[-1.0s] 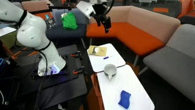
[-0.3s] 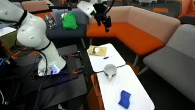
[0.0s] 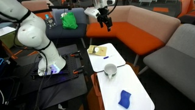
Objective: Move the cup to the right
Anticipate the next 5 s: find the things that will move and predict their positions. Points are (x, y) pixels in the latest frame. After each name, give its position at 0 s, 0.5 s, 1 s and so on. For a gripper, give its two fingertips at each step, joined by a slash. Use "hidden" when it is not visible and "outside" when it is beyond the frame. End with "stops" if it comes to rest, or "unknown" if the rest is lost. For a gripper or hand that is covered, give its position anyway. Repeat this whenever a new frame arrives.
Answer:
white and green mug: (110, 71) (110, 71) (110, 71) (110, 71) (110, 71) (110, 71) (112, 73) (117, 76) (123, 80) (124, 82) (124, 83)
gripper: (109, 31)/(103, 28) (112, 42)/(107, 38) (116, 55)/(114, 49) (110, 63)/(111, 57) (111, 67)/(113, 61) (111, 67)/(112, 65) (113, 68)/(113, 67) (121, 73)/(121, 72) (125, 73)/(125, 72) (124, 76)/(124, 75) (124, 76)/(124, 75)

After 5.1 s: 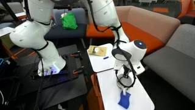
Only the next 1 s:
gripper: (124, 77)/(124, 76) (123, 77)/(124, 75) (126, 77)/(126, 69)

